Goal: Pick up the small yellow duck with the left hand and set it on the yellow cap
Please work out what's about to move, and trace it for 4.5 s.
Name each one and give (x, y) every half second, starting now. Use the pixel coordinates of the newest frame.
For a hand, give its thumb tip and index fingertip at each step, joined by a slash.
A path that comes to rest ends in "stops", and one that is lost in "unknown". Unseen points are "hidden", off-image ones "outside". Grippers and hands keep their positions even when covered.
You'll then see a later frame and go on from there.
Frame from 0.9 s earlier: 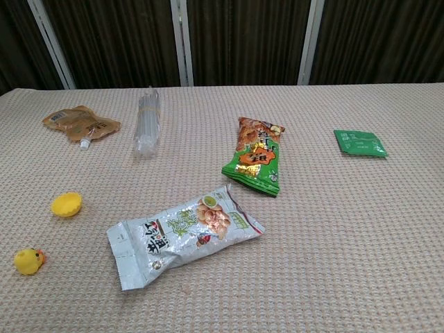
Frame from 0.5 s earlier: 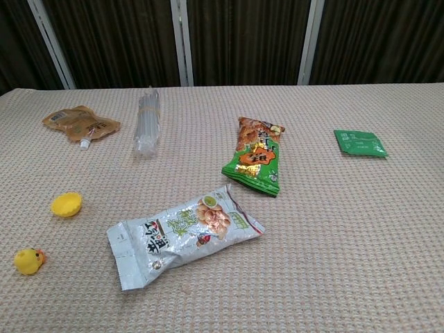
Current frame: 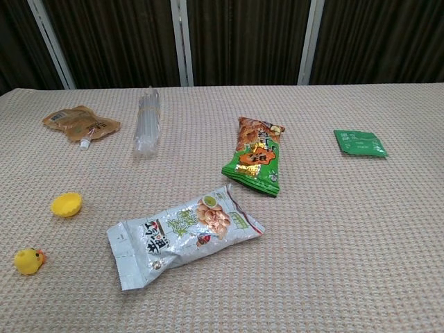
small yellow duck: (29, 262) (29, 262) (29, 262) (29, 262) (31, 263) (37, 212) (40, 182) (49, 197) (60, 194) (65, 202)
left robot hand: outside outside (2, 256)/(10, 222) (11, 273)/(29, 238) (24, 276)/(37, 249) (34, 225)/(41, 201) (37, 194)/(44, 172) (48, 207)/(53, 187) (57, 205)/(64, 185) (48, 200)/(70, 159)

